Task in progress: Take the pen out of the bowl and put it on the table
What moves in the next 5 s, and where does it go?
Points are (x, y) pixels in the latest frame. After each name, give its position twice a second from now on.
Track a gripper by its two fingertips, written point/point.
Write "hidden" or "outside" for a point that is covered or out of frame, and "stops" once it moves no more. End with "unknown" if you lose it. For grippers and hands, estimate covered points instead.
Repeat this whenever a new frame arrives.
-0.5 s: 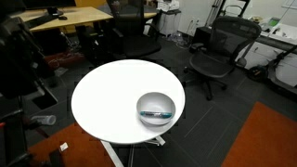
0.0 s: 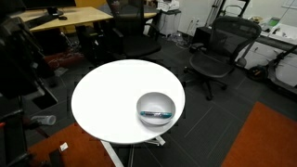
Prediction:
gripper: (52, 103)/(50, 77) (68, 86)/(62, 65) (105, 69)/(98, 52) (127, 79)/(120, 61) (139, 89)/(133, 72) (148, 100)/(141, 83) (154, 106)/(149, 90) (159, 112)/(155, 95) (161, 119)/(157, 102) (162, 120)/(159, 104) (162, 118)/(160, 109)

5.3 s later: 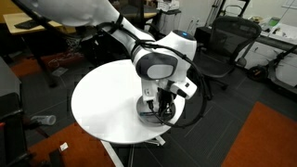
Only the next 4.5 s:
teal marker pen: (156, 115) (157, 106) (153, 92) (138, 73) (131, 70) (135, 77) (140, 84) (141, 88) stops
gripper: (161, 116)/(161, 113) (162, 111)/(161, 107) (160, 95)/(159, 92) (145, 73)/(144, 70) (138, 70)/(137, 68) (140, 79)/(139, 77) (145, 84)/(144, 82) (147, 87)/(146, 85) (153, 86)/(148, 79) (156, 83)/(150, 74)

